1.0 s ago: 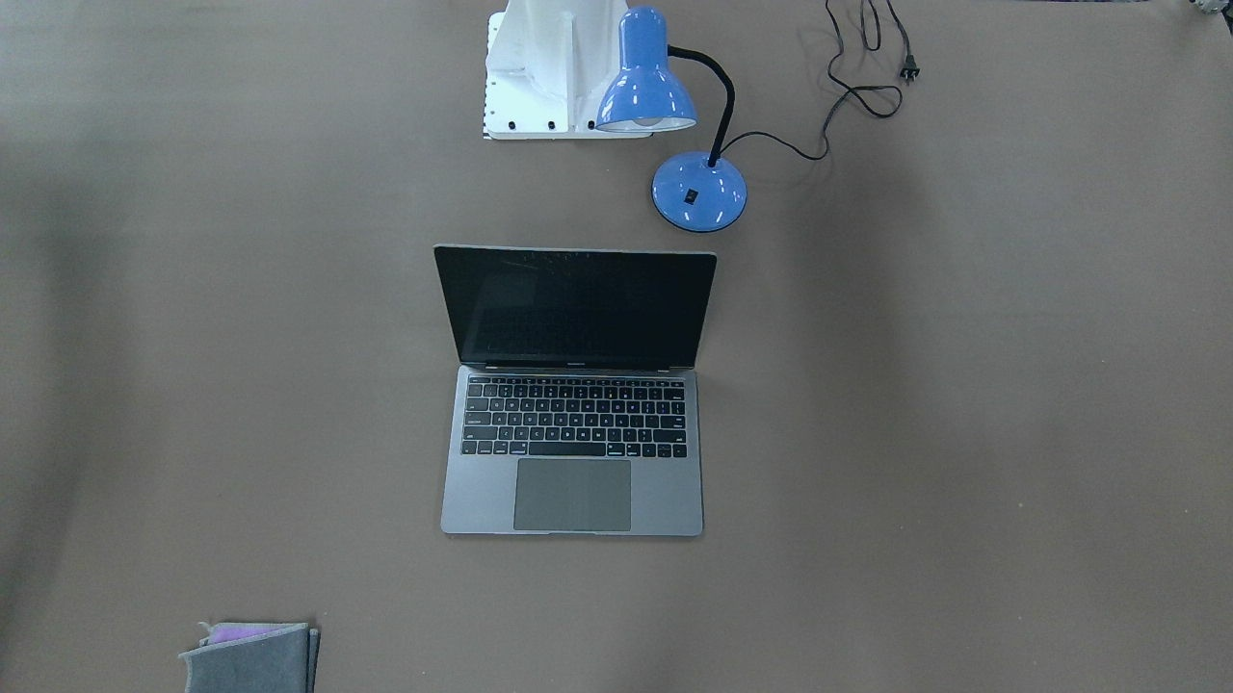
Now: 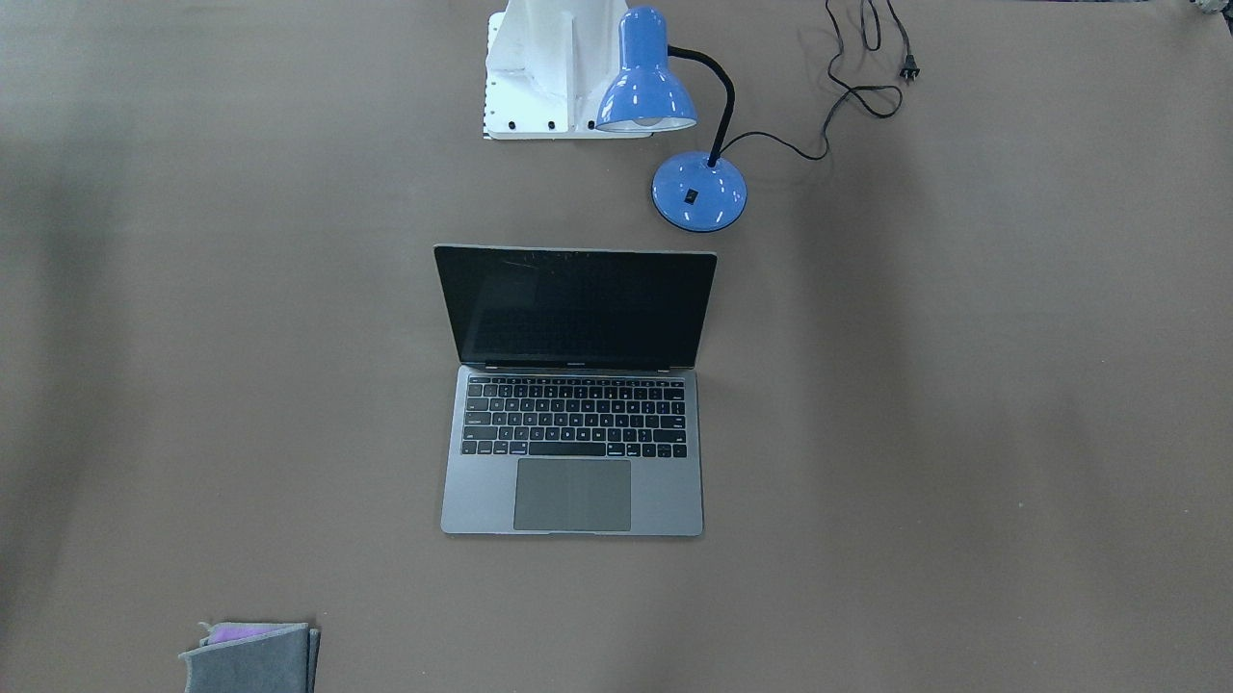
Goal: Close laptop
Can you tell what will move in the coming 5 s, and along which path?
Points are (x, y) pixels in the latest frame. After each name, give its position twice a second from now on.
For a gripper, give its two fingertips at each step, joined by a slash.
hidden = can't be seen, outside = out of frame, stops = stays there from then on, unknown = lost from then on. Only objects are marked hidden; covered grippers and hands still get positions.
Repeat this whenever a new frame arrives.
silver laptop: (574, 389) (574, 389) (574, 389) (574, 389) (574, 389) (574, 389) (574, 389) (574, 389) (574, 389) (574, 397) (573, 420)
robot's left gripper: outside outside outside (1205, 224)/(1147, 223) (988, 242)/(942, 245) (820, 228)/(820, 228) (733, 226)/(733, 226) (700, 249)/(700, 249) (690, 254)/(690, 254) (681, 274)/(681, 274) (680, 308)/(680, 308)
robot's right gripper: outside outside outside (79, 238)/outside (323, 213)/(257, 221) (414, 193)/(409, 194) (445, 207)/(445, 207) (460, 222)/(460, 222) (465, 234)/(465, 234) (473, 254)/(473, 254) (482, 300)/(482, 300)

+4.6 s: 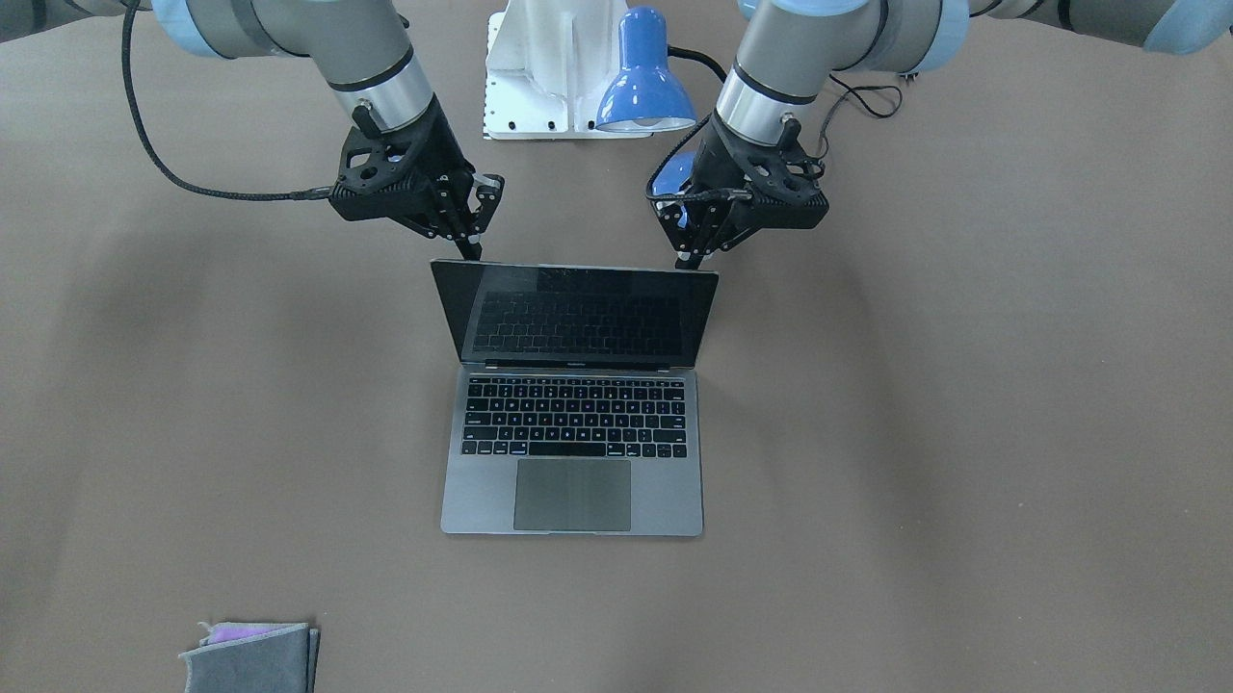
silver laptop: (574, 398) (573, 423) (572, 449) stops
robot's left gripper: (680, 278)/(680, 278) (680, 316)/(680, 316) (686, 381)/(686, 381) (686, 457)/(686, 457) (687, 474)/(687, 474) (706, 440)/(706, 440) (922, 296)/(920, 296) (1210, 206)/(1168, 197) outside outside outside
robot's right gripper: (474, 257)/(474, 257) (483, 309)/(483, 309) (510, 386)/(510, 386) (512, 442)/(512, 442) (502, 461)/(502, 461) (486, 453)/(486, 453) (222, 399)/(222, 399) outside outside outside outside

